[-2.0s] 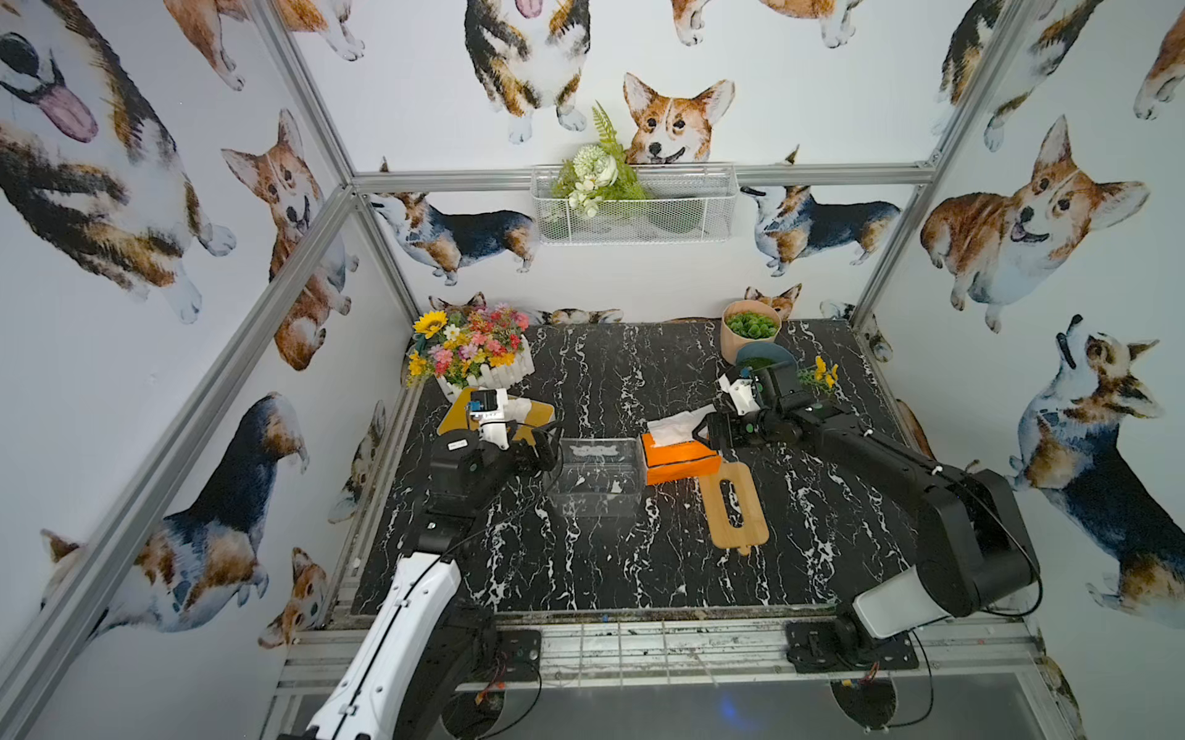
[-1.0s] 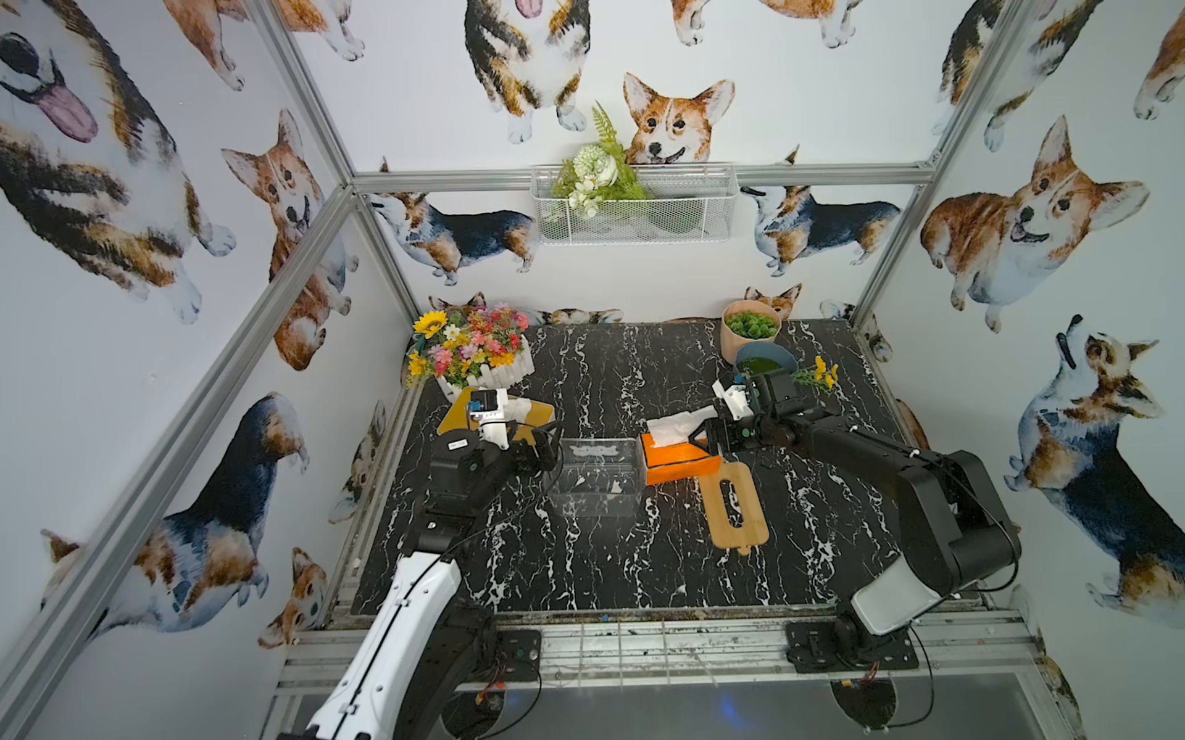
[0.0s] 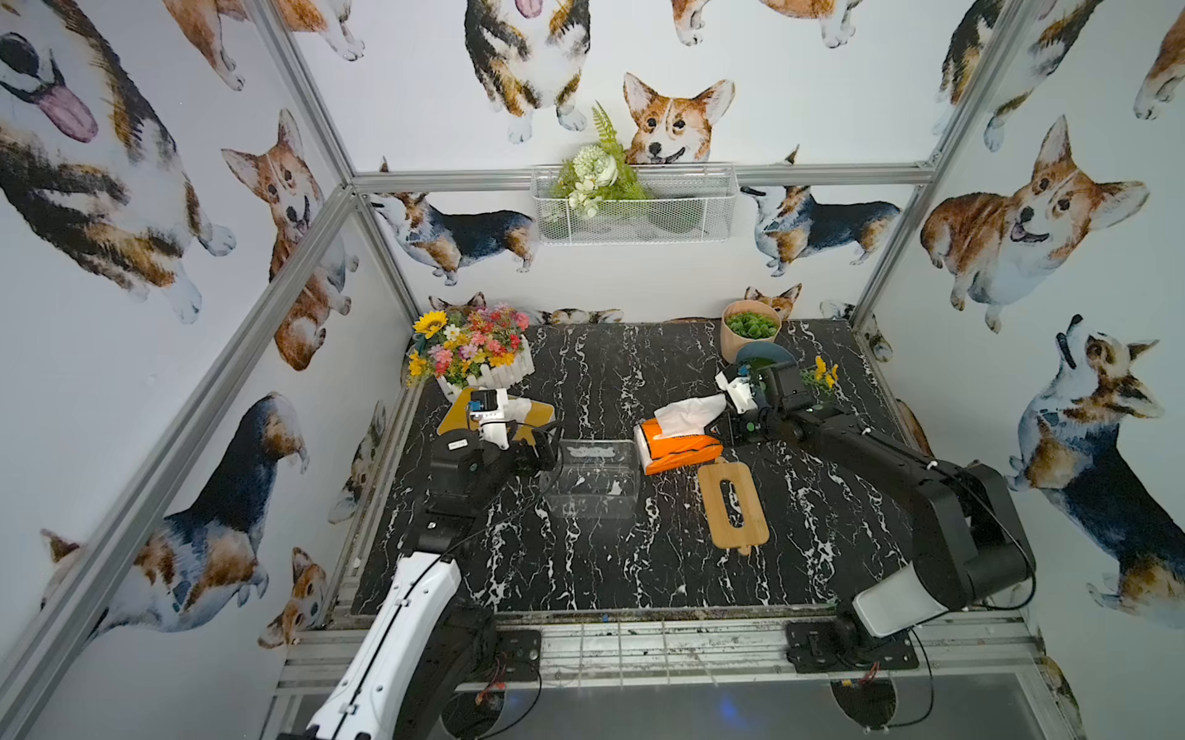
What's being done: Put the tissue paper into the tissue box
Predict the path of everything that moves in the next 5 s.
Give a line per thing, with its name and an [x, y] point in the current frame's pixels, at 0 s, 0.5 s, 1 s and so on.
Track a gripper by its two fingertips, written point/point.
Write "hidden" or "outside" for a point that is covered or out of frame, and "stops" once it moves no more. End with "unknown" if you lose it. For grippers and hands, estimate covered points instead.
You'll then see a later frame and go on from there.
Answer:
orange tissue pack: [678, 442] [666, 424] [640, 441] [637, 441] [640, 440] [644, 443] [635, 453] [620, 466] [620, 474] [620, 483] [620, 485]
clear plastic tissue box: [592, 479] [592, 479] [592, 479] [594, 479] [599, 480] [612, 483] stops
left gripper: [559, 435]/[554, 457] [559, 436]/[555, 459] [563, 438]/[558, 462] [566, 438]/[560, 461] [571, 443]/[563, 464] [586, 448]/[576, 471] stops
right gripper: [705, 429]/[715, 442] [697, 413]/[708, 427] [670, 432]/[684, 447] [667, 435]/[682, 451] [670, 435]/[685, 452] [675, 440]/[687, 455] [666, 450]/[677, 466] [649, 462]/[661, 479] [647, 469]/[658, 488] [639, 469]/[653, 491] [629, 455]/[650, 483]

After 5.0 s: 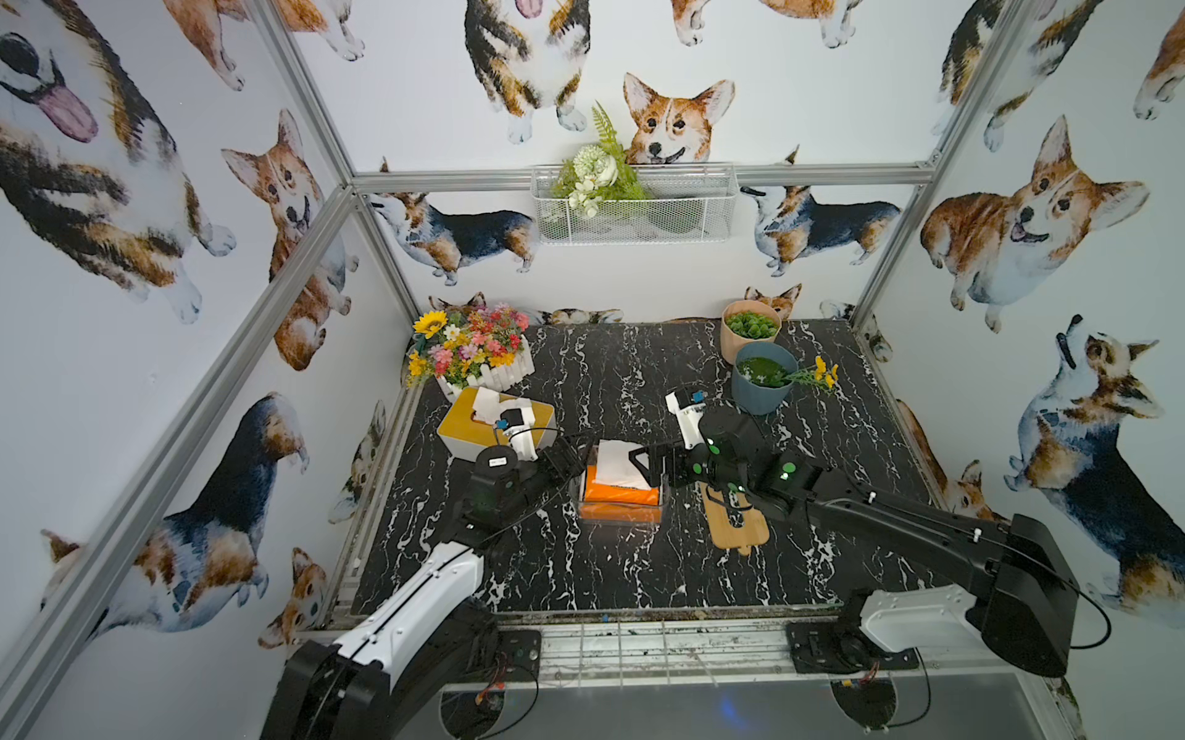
left gripper: [591, 446]/[581, 472] [577, 446]/[571, 467] [574, 445]/[568, 465] [574, 444]/[568, 464] [574, 444]/[568, 464] [574, 444]/[568, 464] [575, 440]/[570, 460] [577, 431]/[571, 453] [570, 428]/[565, 451] [562, 431]/[558, 453] [558, 433]/[554, 455]
right gripper: [629, 455]/[650, 483] [620, 447]/[645, 469] [618, 446]/[647, 462] [618, 446]/[650, 457] [619, 460]/[650, 474] [617, 481]/[652, 494] [644, 466]/[679, 490] [688, 468]/[720, 509] [707, 484]/[730, 523] [705, 491]/[720, 524] [701, 491]/[713, 523]

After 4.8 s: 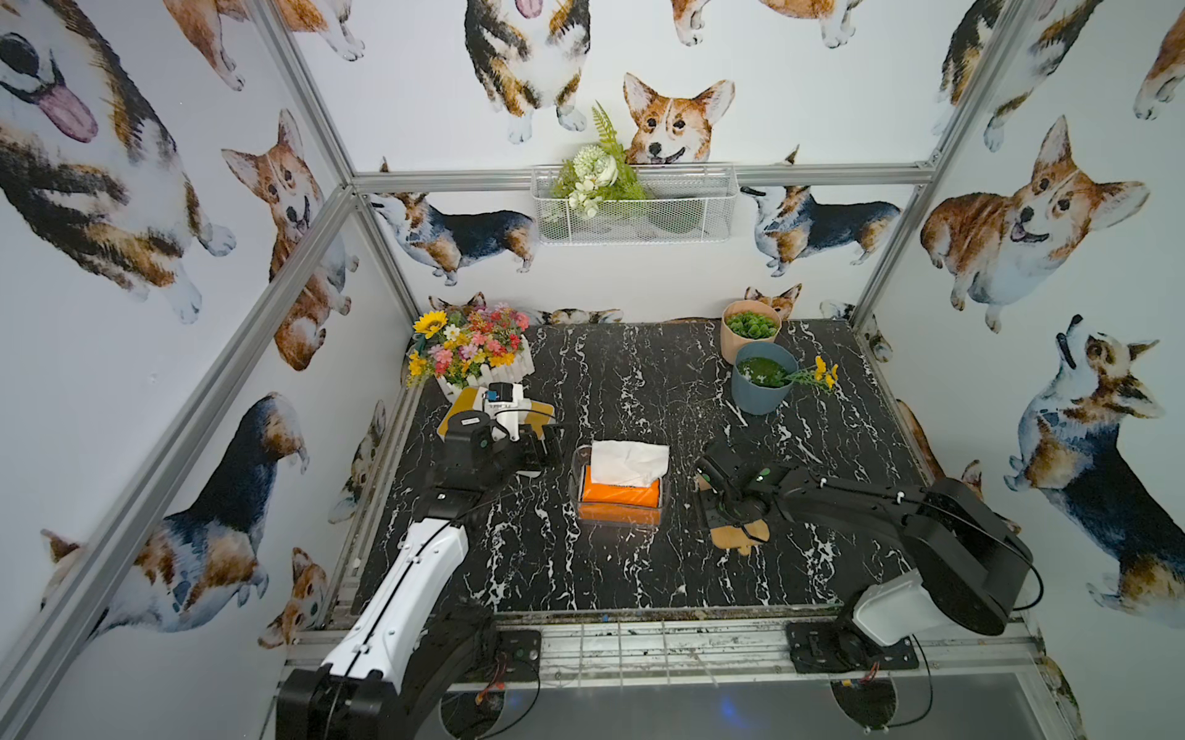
slotted wooden lid: [731, 505] [731, 505] [729, 505] [736, 507] [718, 470] [677, 458] [647, 469] [646, 479] [651, 457] [652, 443] [652, 435]
left gripper: [559, 433]/[556, 455] [556, 433]/[552, 455] [556, 433]/[552, 455] [556, 433]/[552, 455] [561, 433]/[557, 455] [575, 431]/[574, 453] [602, 433]/[598, 450] [619, 440]/[615, 448] [624, 428]/[622, 434] [620, 420]/[618, 425] [617, 414]/[615, 420]
right gripper: [702, 492]/[715, 524] [700, 490]/[711, 522] [700, 492]/[711, 520] [706, 494]/[716, 520] [696, 466]/[710, 495] [661, 465]/[684, 490] [634, 482]/[665, 504] [637, 472]/[668, 507] [668, 451]/[693, 481] [686, 457]/[705, 477] [689, 455]/[704, 470]

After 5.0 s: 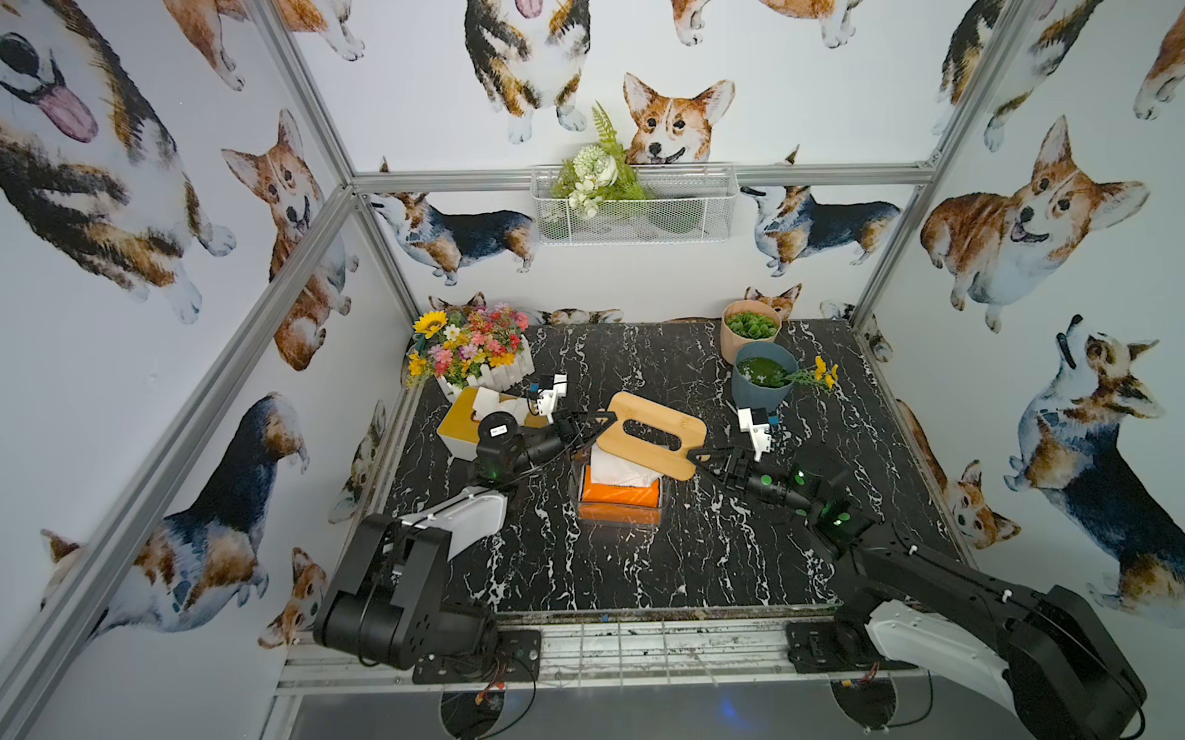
slotted wooden lid: [652, 435] [643, 423] [630, 419] [630, 434] [635, 450] [634, 454] [628, 464] [623, 466] [620, 468] stops
left gripper: [617, 414]/[615, 420] [614, 401]/[612, 408] [605, 407]/[603, 413] [599, 417]/[597, 425] [592, 424]/[591, 446] [592, 426]/[590, 449] [589, 432]/[584, 458] [593, 441]/[582, 465] [593, 446]/[579, 470] [591, 451]/[576, 474] [587, 454]/[573, 477]
right gripper: [689, 455]/[704, 470] [678, 439]/[690, 453] [663, 430]/[674, 440] [664, 437]/[673, 445] [670, 454]/[679, 461] [670, 460]/[679, 465] [665, 468]/[674, 473] [659, 470]/[668, 475] [655, 472]/[664, 477] stops

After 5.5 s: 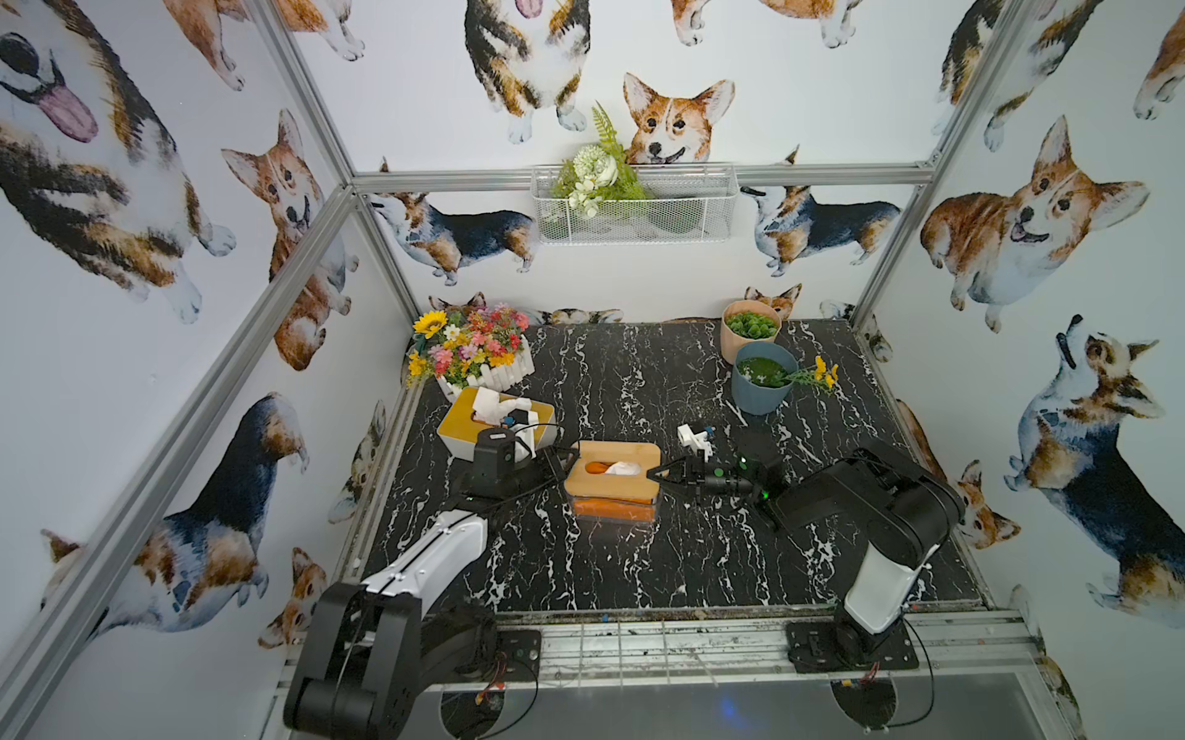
right gripper: [646, 472]/[655, 477] [648, 472]/[657, 477] [648, 472]/[657, 477] [646, 468]/[655, 475] [651, 464]/[660, 473] [666, 467]/[674, 475] [683, 474]/[689, 485] [680, 484]/[687, 494] [673, 486]/[680, 494] stops

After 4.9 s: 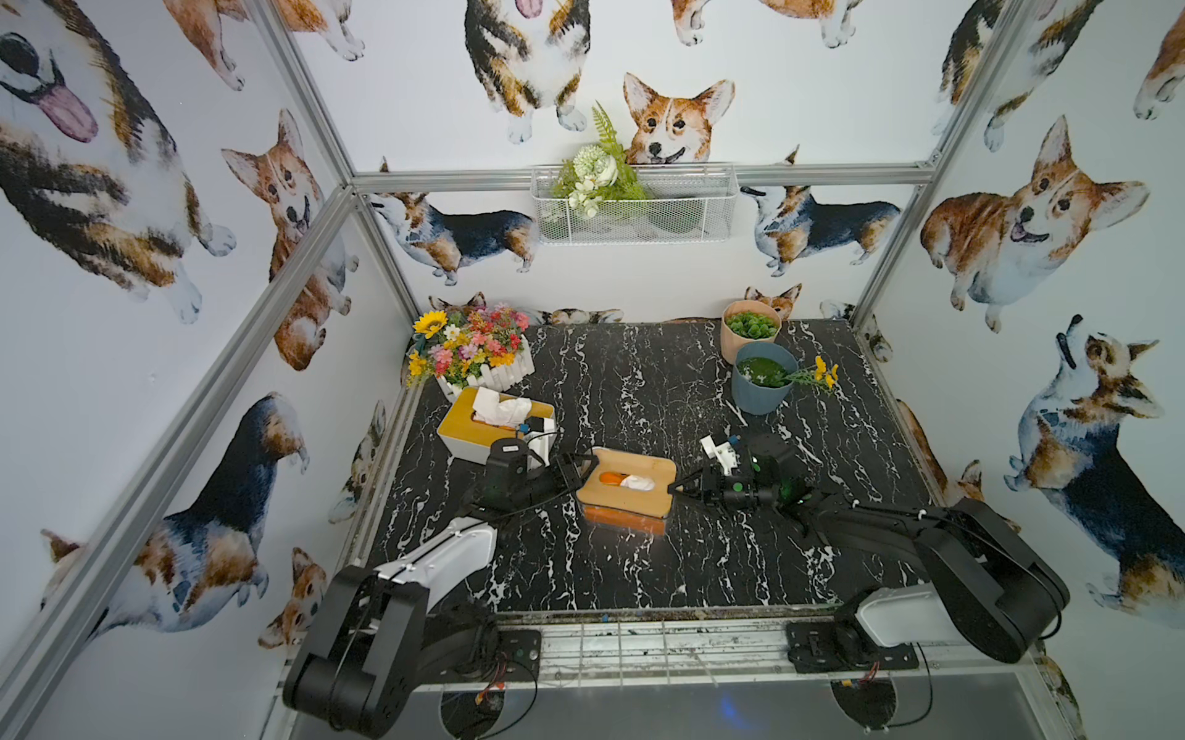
right gripper: [667, 485]/[674, 492] [667, 482]/[674, 490] [667, 480]/[674, 487] [673, 471]/[680, 478] [676, 465]/[683, 473] [675, 463]/[683, 472] [673, 464]/[680, 472] [670, 464]/[678, 472] [674, 463]/[681, 472] [670, 472]/[679, 479] [663, 470]/[672, 477]

